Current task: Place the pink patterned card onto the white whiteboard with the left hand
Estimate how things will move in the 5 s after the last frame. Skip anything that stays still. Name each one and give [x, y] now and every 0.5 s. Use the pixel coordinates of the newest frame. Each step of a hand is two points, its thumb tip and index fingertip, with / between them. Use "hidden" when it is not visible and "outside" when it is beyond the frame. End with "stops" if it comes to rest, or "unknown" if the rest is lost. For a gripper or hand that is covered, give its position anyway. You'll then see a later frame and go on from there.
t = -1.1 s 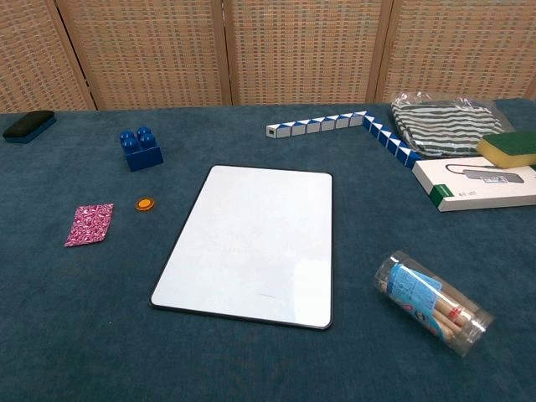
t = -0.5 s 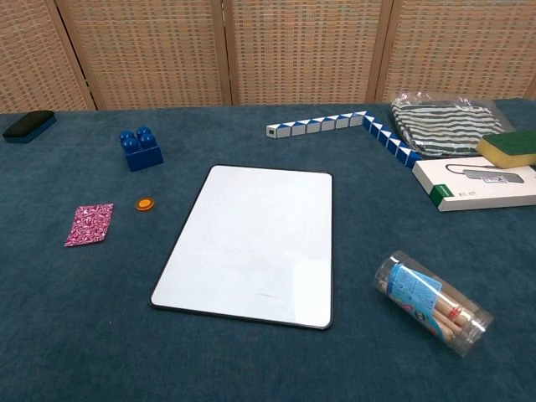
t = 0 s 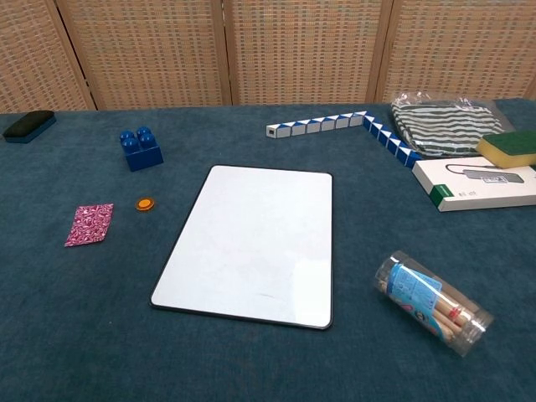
pink patterned card: [90, 224] [90, 224] [90, 224] [90, 224] [90, 224] [89, 225] [80, 213] [121, 176] [206, 195] [240, 213] [242, 220]
left robot hand: outside [39, 232]/[65, 180] [67, 243]/[91, 199] [74, 245]/[95, 202] [74, 249]/[94, 205] [71, 248]/[90, 207] [62, 231]/[70, 195] [100, 196]/[113, 157] [184, 215]/[205, 168] [202, 221]/[233, 159] [171, 213]/[199, 156]

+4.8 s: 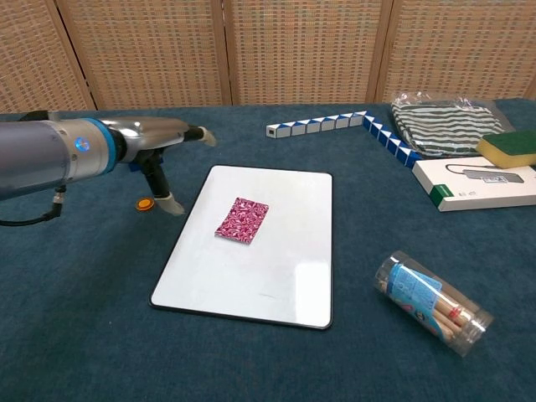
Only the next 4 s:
round orange magnet: [145, 203] [145, 203] [145, 203] [144, 205] [144, 201] [174, 184] [226, 196] [241, 211] [242, 214]
left robot hand: [183, 212]/[215, 144] [153, 214]/[174, 175] [140, 213]/[155, 189] [139, 214]/[150, 196] [140, 211]/[149, 195] [171, 193]/[179, 177] [224, 206]/[231, 189] [235, 225]/[260, 165] [160, 164]/[184, 75]

